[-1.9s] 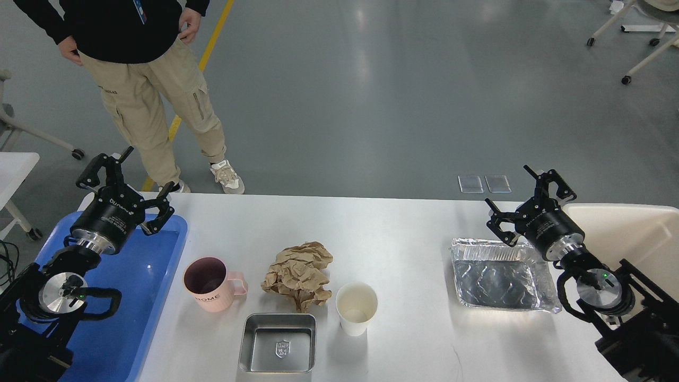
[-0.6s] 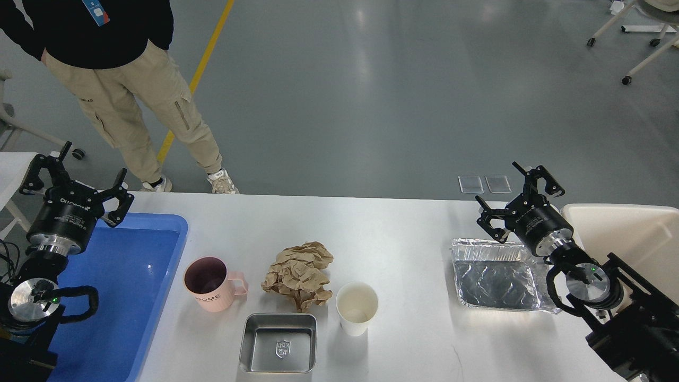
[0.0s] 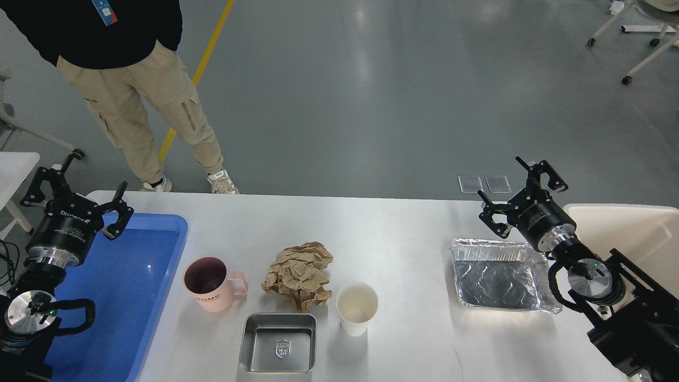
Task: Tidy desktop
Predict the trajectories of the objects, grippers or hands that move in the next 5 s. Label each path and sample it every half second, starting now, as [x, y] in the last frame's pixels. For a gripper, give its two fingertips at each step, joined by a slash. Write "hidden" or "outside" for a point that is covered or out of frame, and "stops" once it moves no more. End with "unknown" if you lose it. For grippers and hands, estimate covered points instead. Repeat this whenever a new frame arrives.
robot's left gripper: [77, 157]/[125, 182] [82, 161]/[130, 186] [79, 162]/[127, 187] [112, 178]/[151, 207] [77, 182]/[101, 220] [39, 182]/[37, 224] [29, 172]/[10, 211] [39, 158]/[22, 194] [42, 158]/[29, 195] [77, 195]/[44, 213] [143, 228]/[106, 229]

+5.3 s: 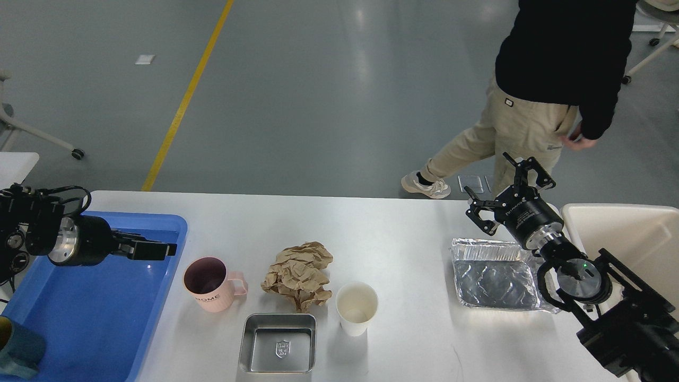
pink mug: [212, 284] [212, 284] [213, 284] [215, 285] [218, 288] [215, 295] [202, 279] [147, 284] [100, 301] [62, 317] [77, 325]
robot's left gripper: [172, 244]/[138, 236] [196, 264]/[166, 252] [205, 264]/[178, 252] [210, 273]/[190, 262] [203, 276]/[199, 273] [199, 279]/[199, 279] [193, 249]/[192, 248] [120, 265]/[118, 264] [52, 285]/[49, 283] [47, 293]/[45, 290] [74, 304]/[72, 301]

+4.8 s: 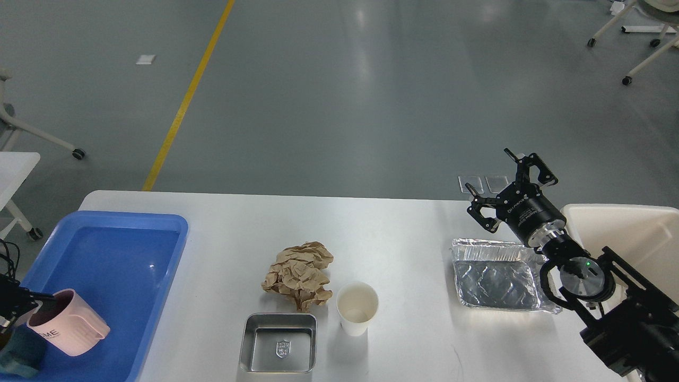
pink mug: [68, 323] [93, 329] [82, 333] stops
robot's left gripper: [60, 301]/[57, 298] [86, 303]/[80, 296] [118, 252]/[85, 244] [150, 201]/[125, 221] [148, 204]/[132, 233] [89, 236]/[66, 274] [76, 247]/[53, 285] [131, 254]/[98, 263] [198, 267]/[167, 258] [236, 312]/[210, 291] [261, 330]/[236, 306]
robot's right gripper: [502, 148]/[467, 179] [502, 148]/[467, 180] [500, 150]/[466, 182] [499, 153]/[466, 185] [498, 156]/[465, 188] [498, 157]/[465, 189] [501, 158]/[468, 190] [499, 156]/[466, 189] [495, 161]/[462, 193] stops

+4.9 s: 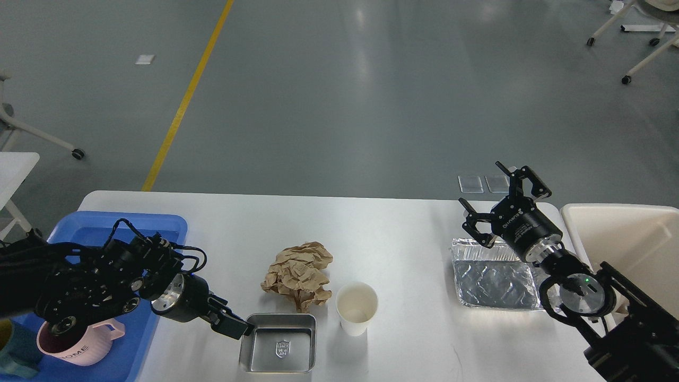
robot's left gripper: [254, 327]/[229, 305] [280, 340]/[261, 319] [273, 338]/[265, 324] [239, 346]/[239, 345] [247, 334]/[238, 319] [246, 229]/[217, 227] [145, 218]/[113, 230] [100, 221]/[71, 247] [171, 240]/[138, 244] [248, 329]/[226, 301] [273, 346]/[255, 314]

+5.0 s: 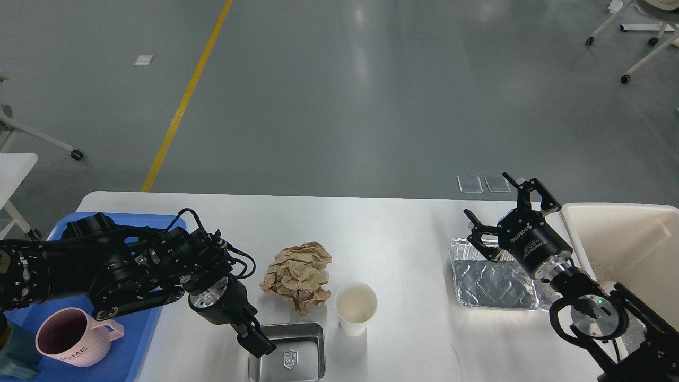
small stainless steel tray: [286, 352] [285, 352] [287, 356] [280, 358] [267, 360] [254, 350] [230, 290] [169, 208] [94, 181] [63, 214] [99, 230]
robot's left gripper: [274, 346]/[257, 314] [261, 352]/[249, 324] [269, 353]/[263, 333] [270, 356]/[265, 339] [240, 353]/[240, 353] [241, 349]/[241, 349] [235, 275]/[235, 275] [145, 209]/[145, 209] [68, 205]/[68, 205] [38, 227]/[38, 227] [70, 240]/[70, 240]

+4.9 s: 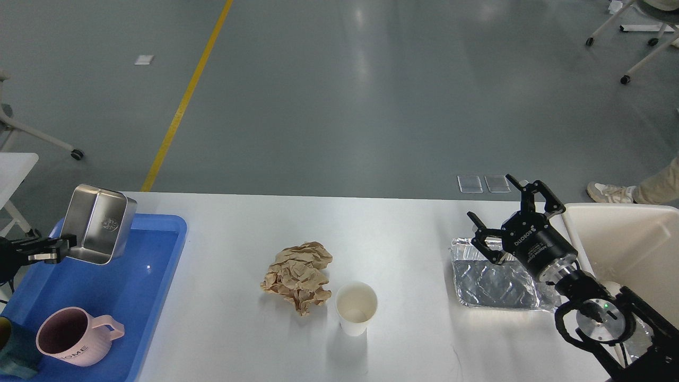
small stainless steel tray: [98, 225] [105, 251] [114, 275] [122, 271] stops
robot's left gripper: [73, 236]/[73, 236] [57, 258]/[57, 258] [91, 283]/[90, 283] [97, 275]/[66, 271] [101, 229]/[68, 237] [110, 163]/[92, 187] [103, 116]/[115, 150] [86, 121]/[117, 154] [89, 136]/[115, 170] [104, 150]/[134, 185] [98, 162]/[129, 196]
robot's right gripper: [504, 173]/[469, 206] [502, 173]/[468, 207] [503, 172]/[468, 206] [504, 172]/[469, 206] [502, 172]/[467, 206] [500, 176]/[468, 211] [509, 181]/[481, 218] [513, 192]/[487, 229] [521, 189]/[494, 225] [531, 182]/[503, 218] [560, 162]/[522, 193]

